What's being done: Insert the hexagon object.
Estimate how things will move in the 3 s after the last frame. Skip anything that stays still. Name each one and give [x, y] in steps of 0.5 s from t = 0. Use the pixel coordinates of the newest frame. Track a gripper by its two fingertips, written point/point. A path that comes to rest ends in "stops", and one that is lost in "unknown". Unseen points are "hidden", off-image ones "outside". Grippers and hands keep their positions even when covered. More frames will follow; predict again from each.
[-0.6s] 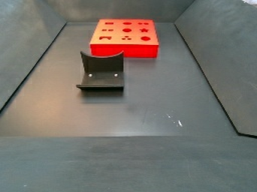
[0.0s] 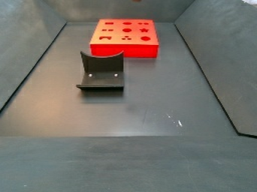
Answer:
brown hexagonal peg: [137, 0] [137, 9] [143, 16] [146, 21] [149, 24] [151, 28] [153, 30]
red block with shaped holes: [124, 38] [124, 38] [124, 38] [124, 38] [127, 38] [130, 39] [131, 39]
robot gripper: outside outside [139, 11]/[150, 13] [141, 14]/[153, 16] [144, 19]/[155, 21] [146, 24]/[158, 27] [148, 27]/[159, 30]

